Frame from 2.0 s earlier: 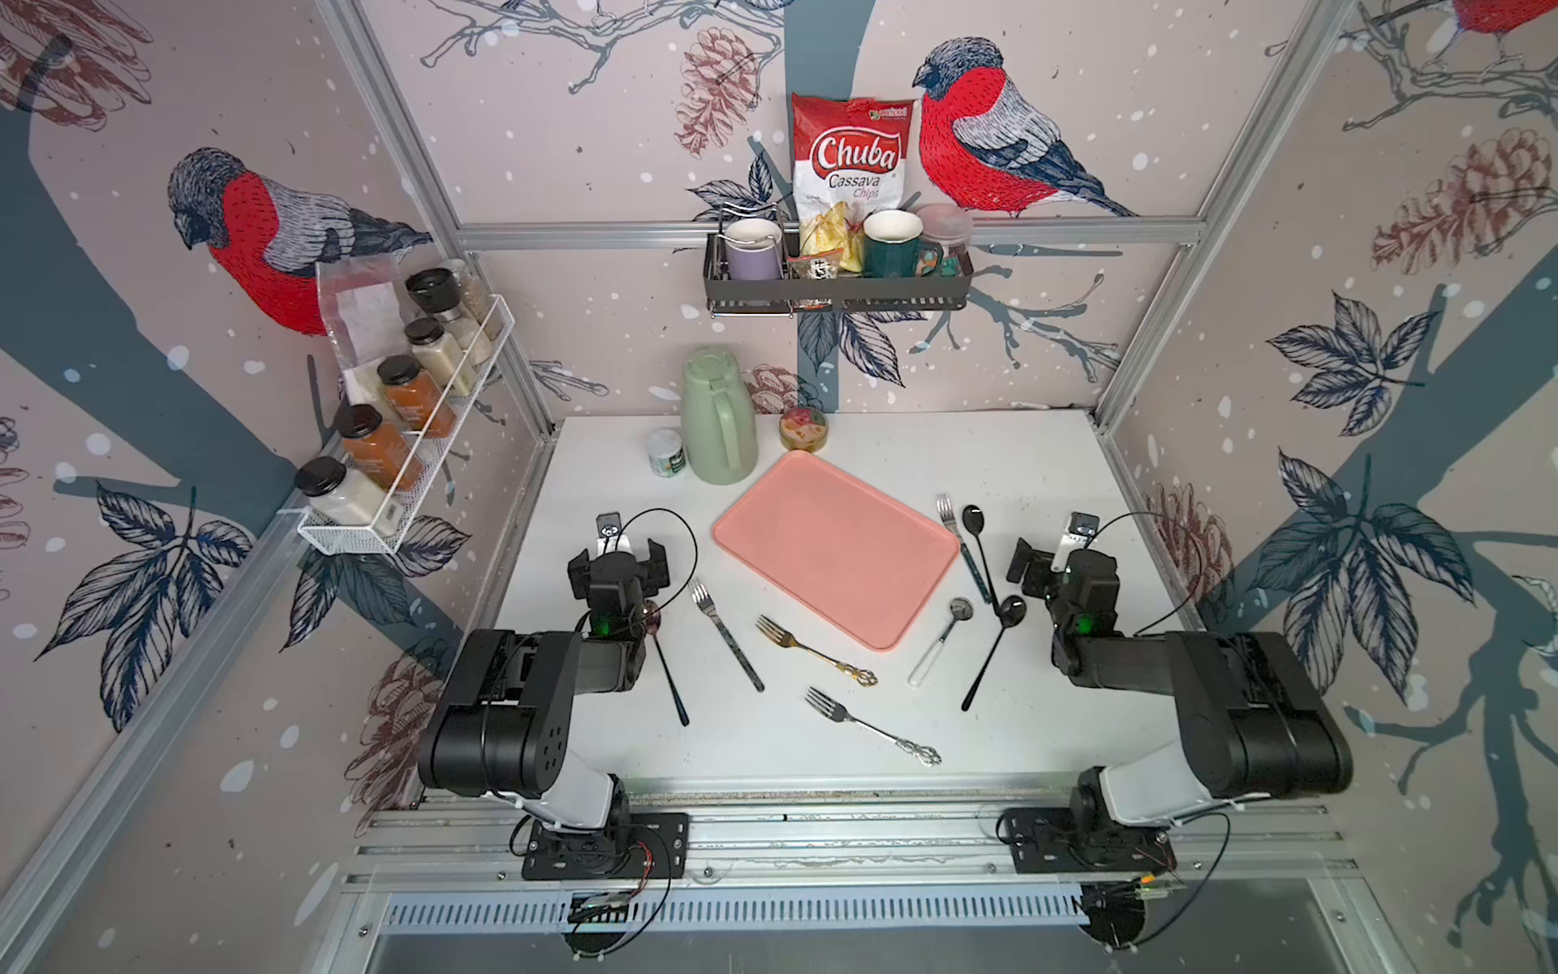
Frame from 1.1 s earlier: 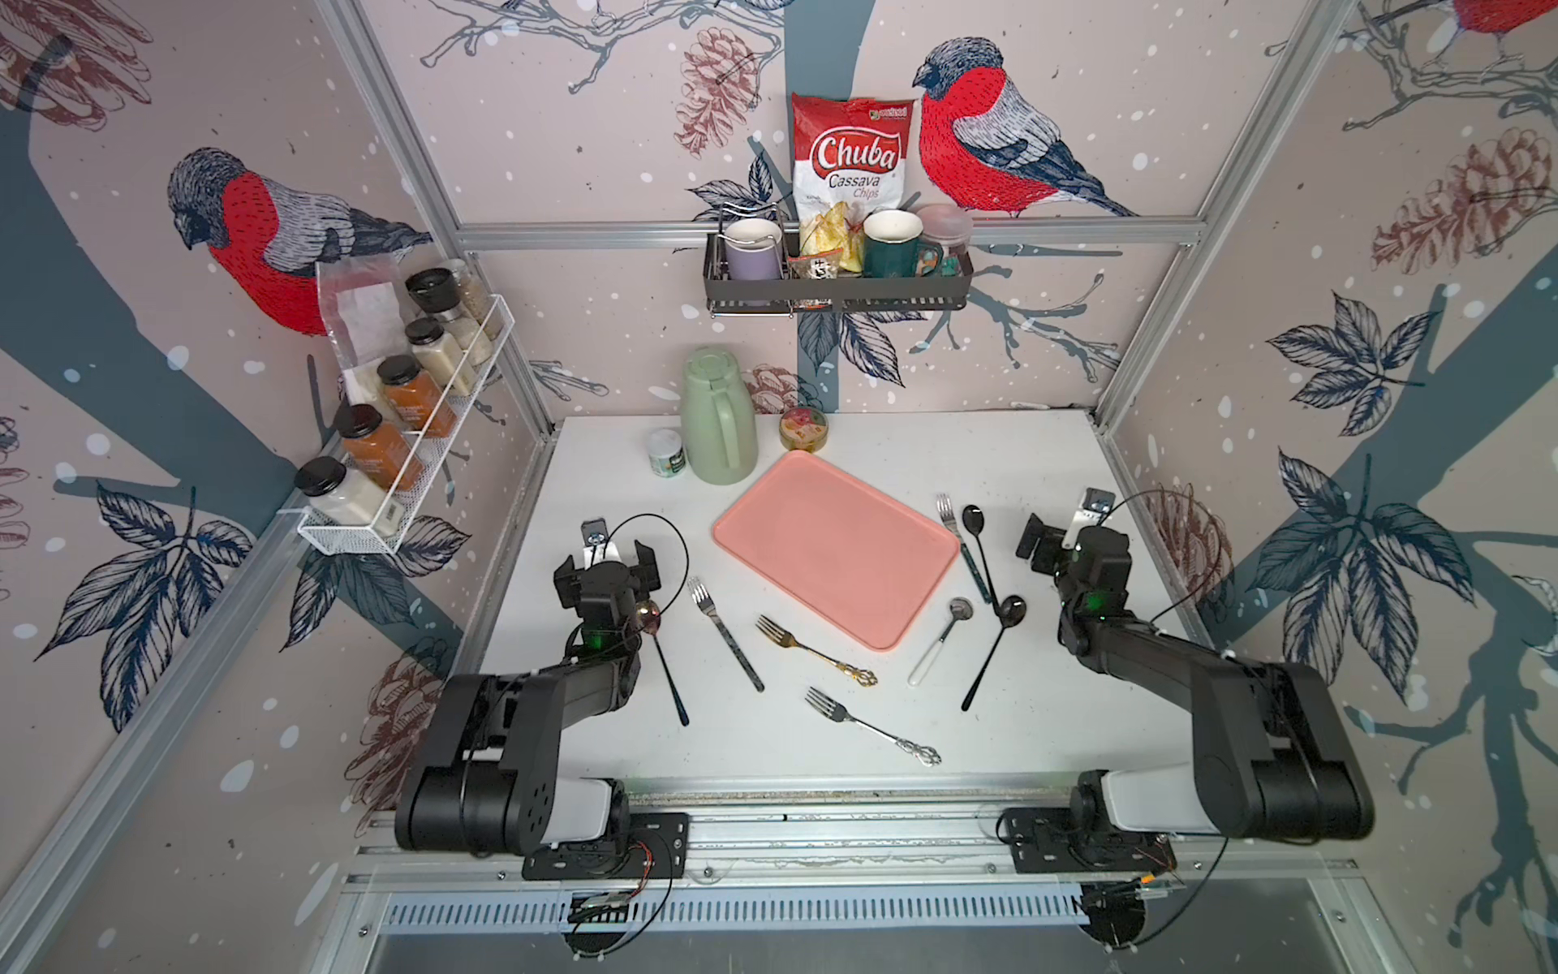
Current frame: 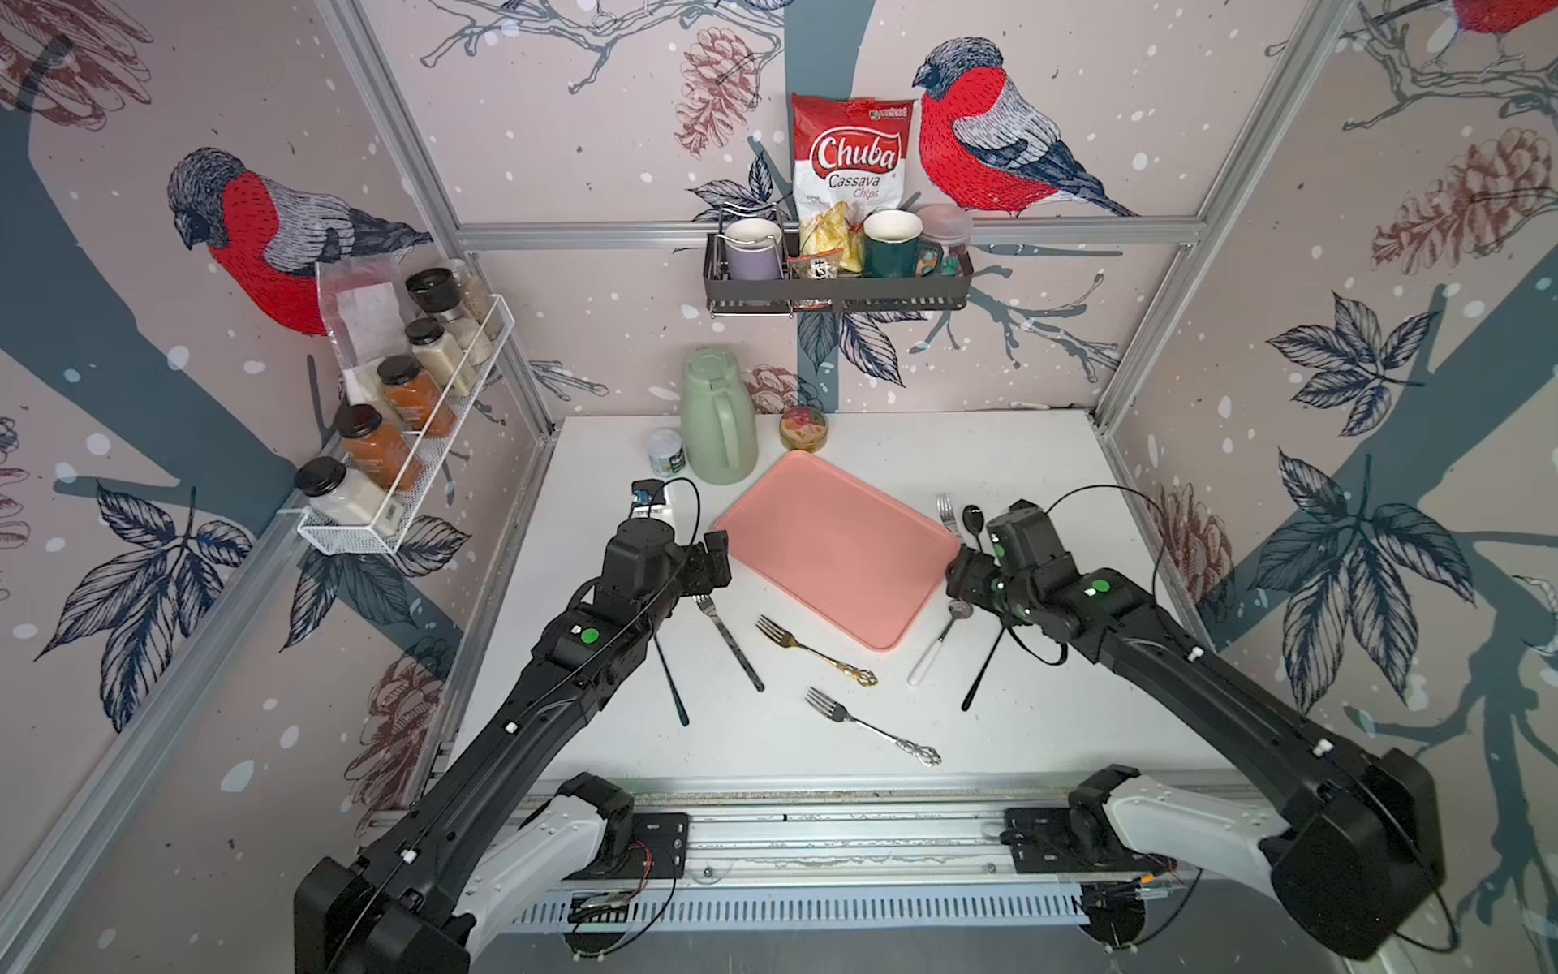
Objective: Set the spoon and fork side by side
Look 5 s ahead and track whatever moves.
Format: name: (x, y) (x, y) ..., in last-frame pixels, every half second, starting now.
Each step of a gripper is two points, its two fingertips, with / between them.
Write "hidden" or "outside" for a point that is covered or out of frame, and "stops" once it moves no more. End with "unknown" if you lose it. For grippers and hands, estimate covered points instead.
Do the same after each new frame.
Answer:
left gripper: (689, 548)/(723, 533) (779, 609)/(806, 584) (764, 592)/(781, 565) (761, 589)/(778, 563) (754, 582)/(768, 563) (747, 582)/(759, 566) (747, 584)/(759, 569) (756, 586)/(768, 572) stops
right gripper: (949, 584)/(964, 550) (915, 614)/(930, 580) (898, 599)/(920, 589) (895, 605)/(919, 597) (893, 609)/(915, 602) (891, 607)/(909, 603) (898, 601)/(915, 599) (911, 597)/(927, 597) (915, 580)/(932, 580) (919, 565)/(938, 565) (929, 542)/(933, 511)

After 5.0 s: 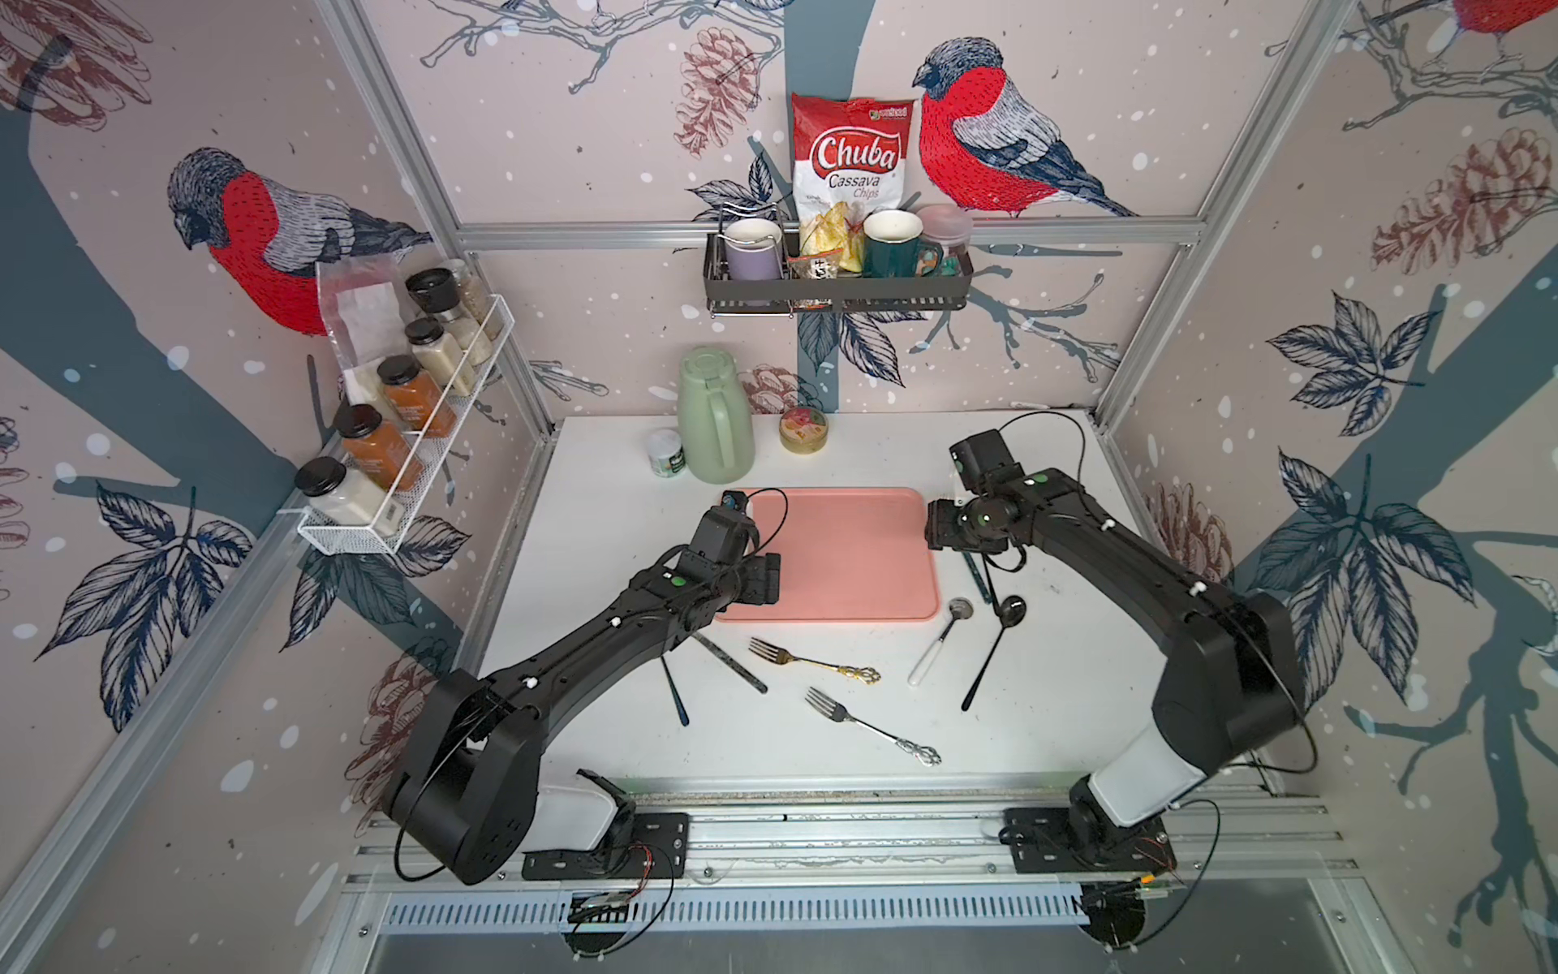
white-handled spoon: (942, 640) (942, 640) (942, 640) (942, 640) (942, 640) (936, 628) (925, 597) (912, 567) (906, 559) stops
left gripper: (764, 594)/(779, 567) (861, 637)/(880, 608) (918, 679)/(941, 659) (918, 684)/(943, 674) (918, 684)/(940, 682) (912, 668)/(922, 668) (900, 645)/(909, 640) (893, 622)/(899, 615) stops
right gripper: (930, 541)/(932, 506) (969, 594)/(982, 564) (1002, 616)/(1019, 592) (1012, 621)/(1027, 598) (1018, 623)/(1032, 601) (1006, 617)/(1017, 596) (978, 607)/(980, 588) (938, 597)/(933, 580) (911, 596)/(903, 579) (898, 593)/(893, 578) (889, 583)/(886, 576)

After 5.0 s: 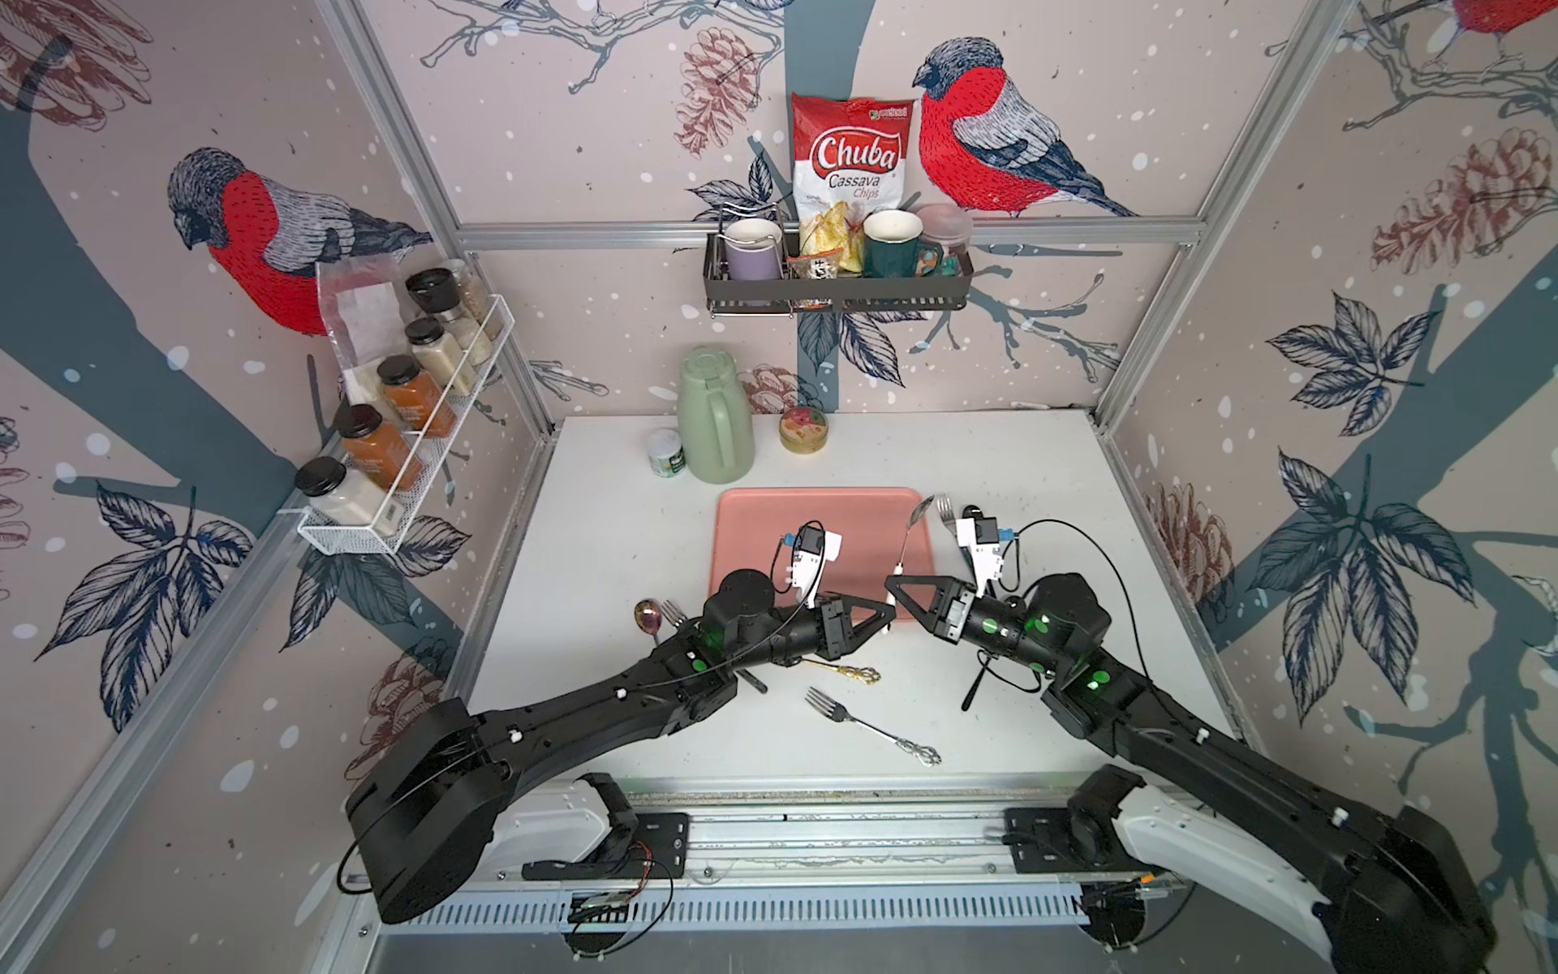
white-handled spoon: (906, 550) (908, 541) (840, 538) (777, 543) (761, 552) (760, 558) hidden hidden hidden hidden hidden
left gripper: (891, 618)/(893, 606) (850, 621)/(867, 594) (738, 638)/(747, 592) (699, 638)/(718, 611) (685, 640)/(714, 620) (701, 640)/(725, 621) (736, 619)/(760, 606) (754, 605)/(778, 597) (757, 598)/(781, 594) (755, 589)/(779, 589) (720, 574)/(741, 571)
right gripper: (889, 584)/(886, 577) (891, 565)/(889, 558) (828, 560)/(840, 560) (767, 565)/(779, 565) (753, 574)/(765, 574) (747, 572)/(772, 572) (812, 566)/(830, 554) (853, 563)/(866, 545) (872, 564)/(883, 545) (888, 565)/(898, 545) (876, 574)/(888, 553)

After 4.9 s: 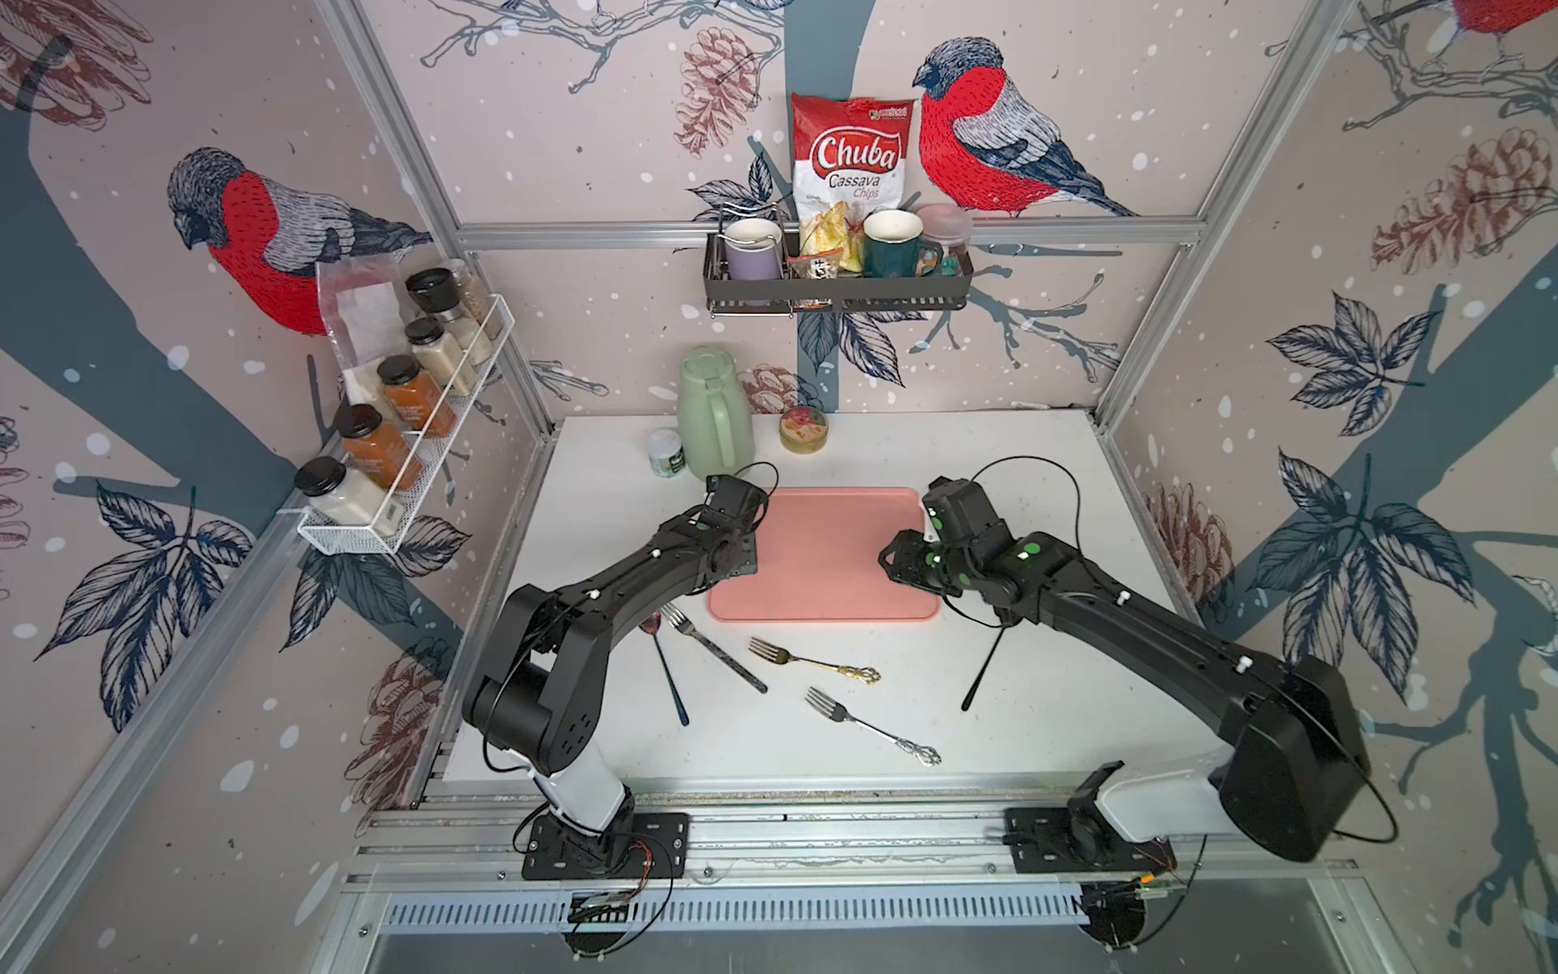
gold fork: (813, 662) (813, 662) (813, 662) (813, 662) (813, 664) (805, 650) (794, 573) (762, 545) stops
left gripper: (723, 572)/(745, 570) (697, 583)/(716, 580) (681, 588)/(701, 586) (676, 583)/(704, 579) (672, 580)/(701, 573) (669, 581)/(699, 573) (669, 595)/(700, 588) (657, 609)/(689, 601) (688, 611)/(718, 603) (738, 594)/(767, 592) (754, 581)/(780, 580)
right gripper: (881, 567)/(893, 545) (839, 618)/(854, 600) (812, 658)/(827, 641) (811, 671)/(820, 655) (811, 670)/(819, 660) (800, 657)/(810, 648) (791, 587)/(803, 583) (755, 555)/(767, 555) (756, 552)/(774, 552) (808, 536)/(825, 521) (862, 576)/(869, 554)

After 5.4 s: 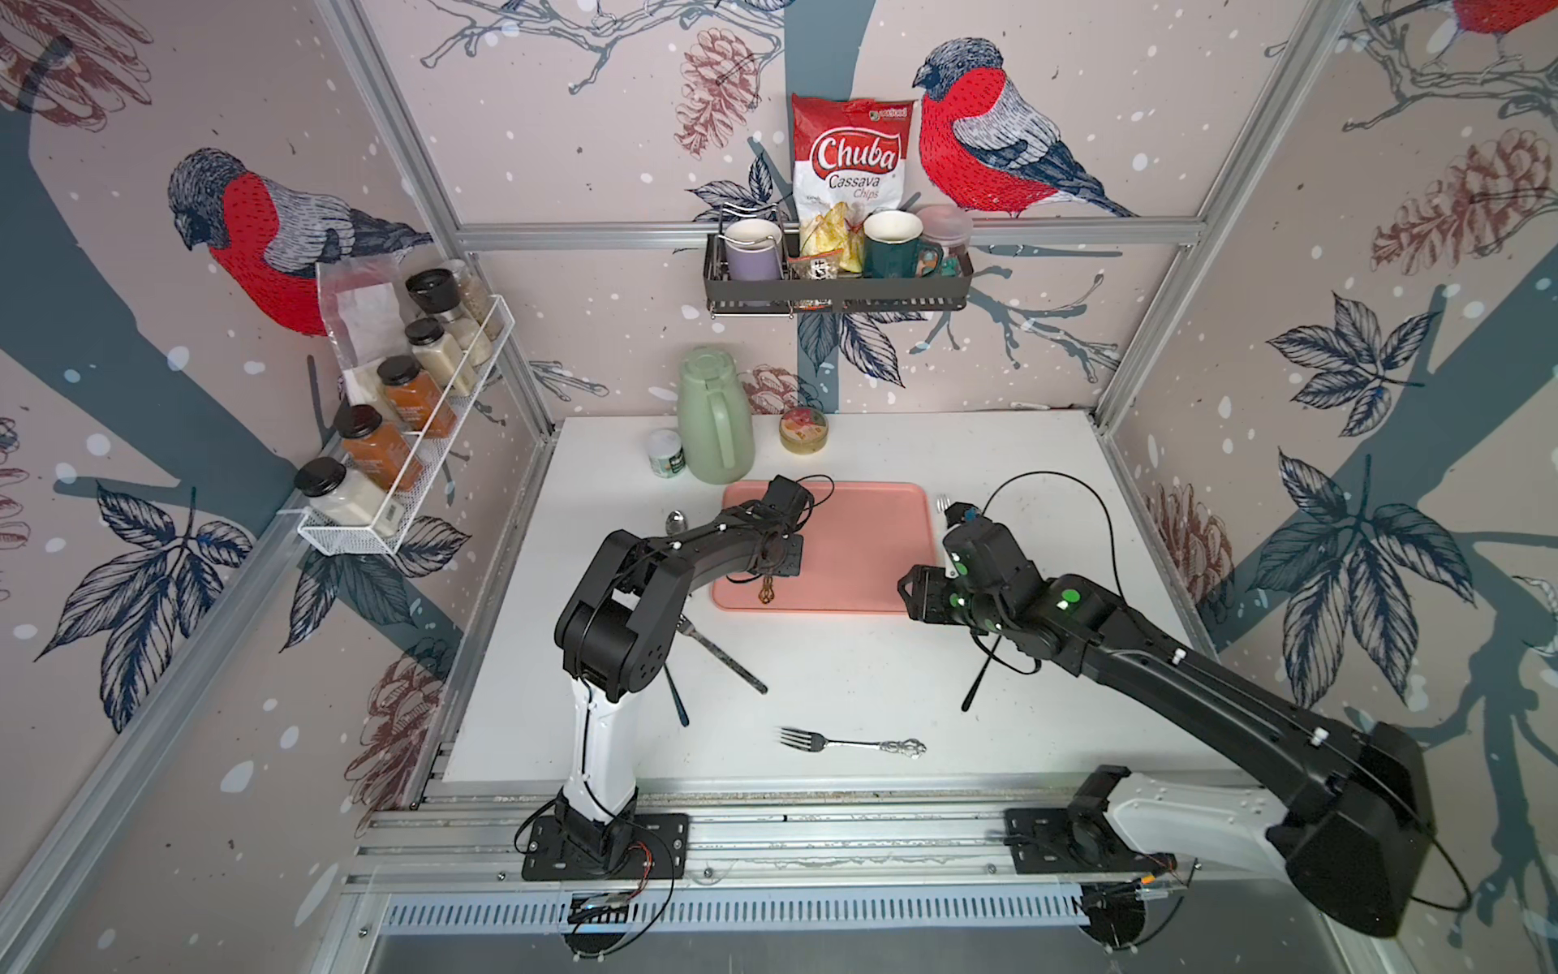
white-handled spoon: (682, 558) (682, 558) (682, 558) (682, 558) (682, 558) (682, 558) (682, 558) (689, 545) (740, 531) (746, 543) (750, 548)
gold fork: (769, 545) (762, 545) (743, 543) stops
left gripper: (767, 570)/(791, 570) (762, 563)/(782, 563) (743, 558)/(763, 558) (730, 562)/(752, 562) (706, 571)/(729, 570) (682, 580)/(706, 578) (682, 582)/(696, 580) (689, 572)/(704, 570) (738, 555)/(752, 555) (742, 569)/(758, 569) (745, 574)/(763, 574)

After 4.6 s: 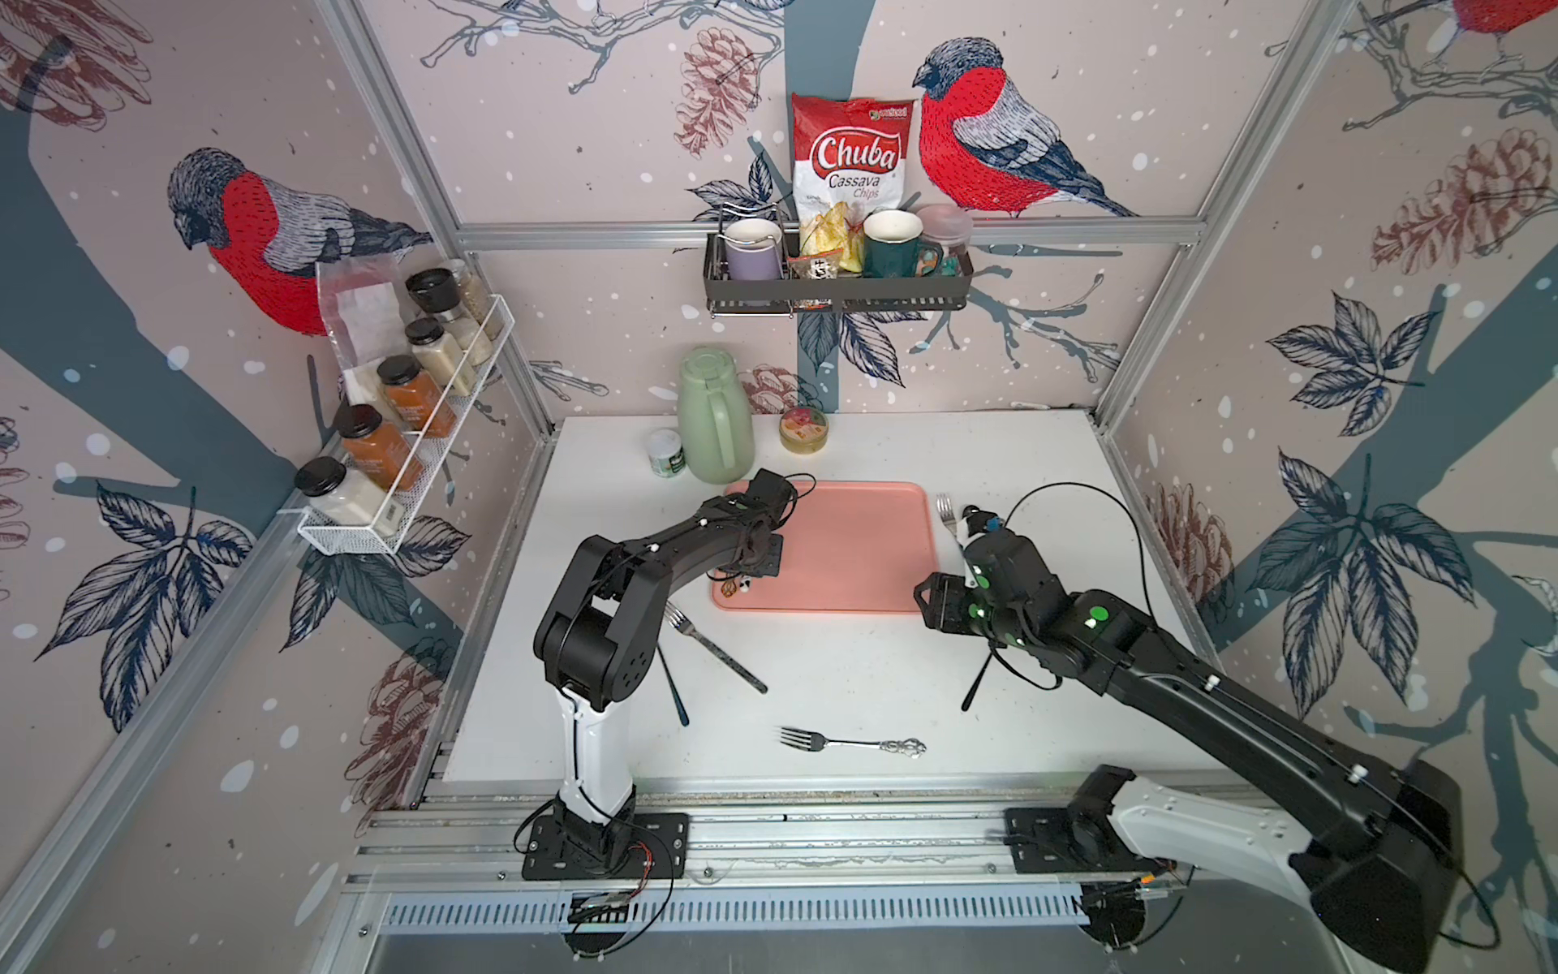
left gripper: (743, 572)/(760, 572) (746, 574)/(763, 574) (747, 573)/(766, 573) (747, 575)/(772, 572) (745, 567)/(772, 565) (750, 576)/(773, 576) (752, 572)/(777, 572) (752, 569)/(777, 569) (748, 563)/(776, 560) (736, 588)/(763, 583) (725, 611)/(750, 604)
right gripper: (923, 616)/(918, 584) (923, 616)/(918, 584) (925, 616)/(920, 584) (930, 618)/(923, 587) (935, 618)/(927, 587) (938, 622)/(931, 590) (940, 623)/(932, 592) (946, 623)/(940, 591) (960, 633)/(956, 601) (905, 692)/(893, 661) (854, 748)/(835, 716)

